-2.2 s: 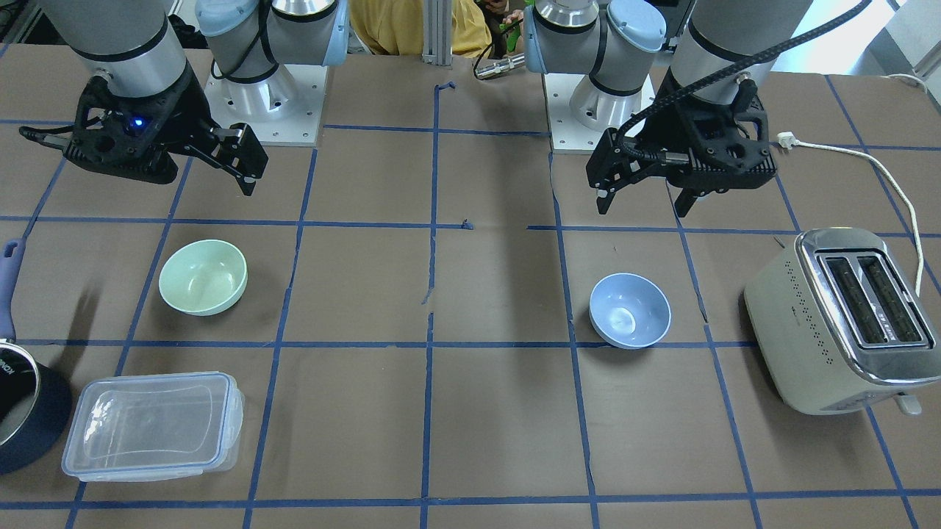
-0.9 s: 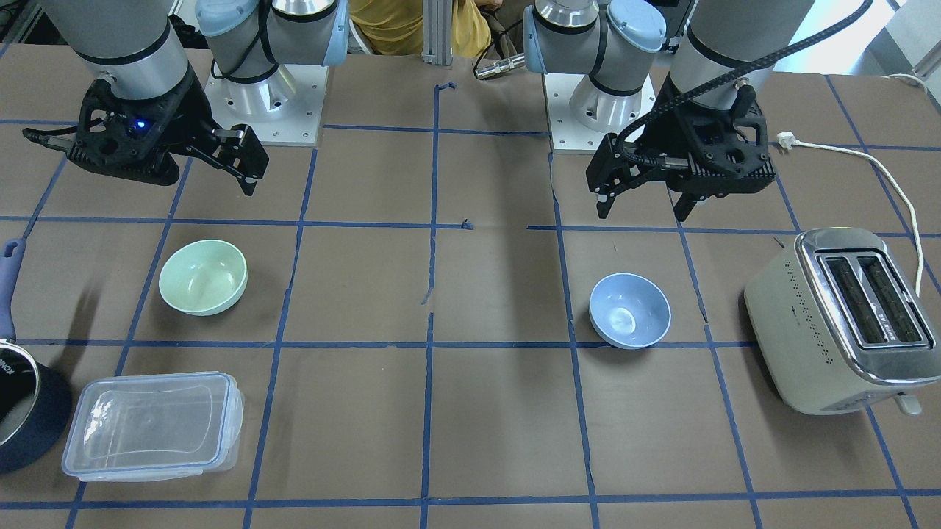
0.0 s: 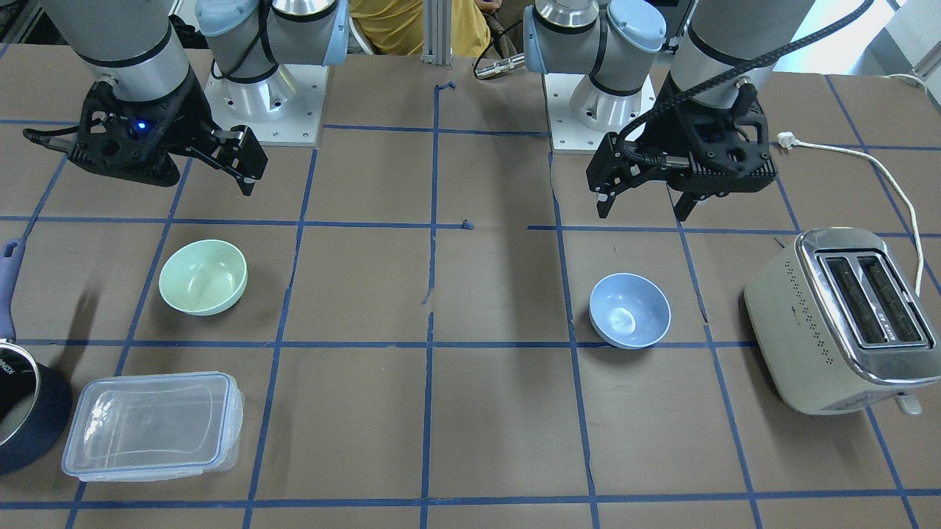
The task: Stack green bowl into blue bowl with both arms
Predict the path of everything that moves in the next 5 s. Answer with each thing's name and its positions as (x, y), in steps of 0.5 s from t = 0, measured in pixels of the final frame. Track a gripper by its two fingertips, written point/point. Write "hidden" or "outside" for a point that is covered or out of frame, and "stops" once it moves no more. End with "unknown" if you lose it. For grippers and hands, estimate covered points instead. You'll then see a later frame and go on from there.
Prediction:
green bowl: (203, 276) (203, 276) (203, 276) (203, 276) (203, 276) (203, 276) (203, 277) (204, 280) (202, 285) (194, 290) (231, 277)
blue bowl: (629, 310) (629, 310) (629, 310) (629, 310) (627, 309) (618, 304) (574, 305) (502, 302) (435, 297) stops
robot's left gripper: (679, 211)/(607, 211) (681, 217)/(610, 217) (719, 256)/(658, 257) (705, 290)/(654, 292) (686, 303)/(645, 301) (661, 303)/(658, 303) (614, 302)/(612, 302) (505, 292)/(502, 292) (477, 287)/(475, 287) (488, 291)/(468, 292) (561, 297)/(504, 298)
robot's right gripper: (247, 190)/(176, 176) (245, 191)/(172, 177) (252, 207)/(184, 197) (260, 247)/(201, 243) (273, 257)/(217, 260) (275, 266)/(225, 271) (272, 267)/(228, 273) (252, 272)/(248, 273) (243, 277)/(241, 278) (246, 277)/(243, 278) (279, 274)/(276, 274)

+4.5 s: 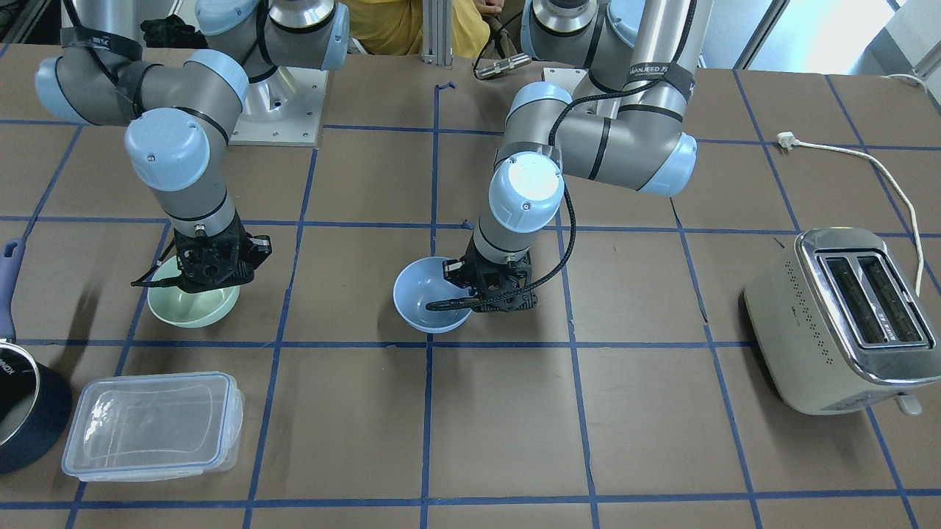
green bowl: (193, 291) (229, 278) (265, 264) (329, 264) (405, 270) (426, 274) (436, 280) (438, 287) (440, 294) stops
robot's left gripper: (487, 290)/(468, 291) (556, 297)/(500, 298) (660, 257)/(590, 256) (672, 228)/(600, 227) stops
robot's right gripper: (245, 277)/(242, 278) (277, 274)/(274, 274) (323, 268)/(320, 267) (397, 277)/(394, 275) (449, 293)/(446, 291) (470, 298)/(468, 297) (470, 306)/(466, 303) (478, 317)/(441, 292) (424, 302)/(369, 274) (336, 283)/(267, 266) (253, 239)/(179, 225)

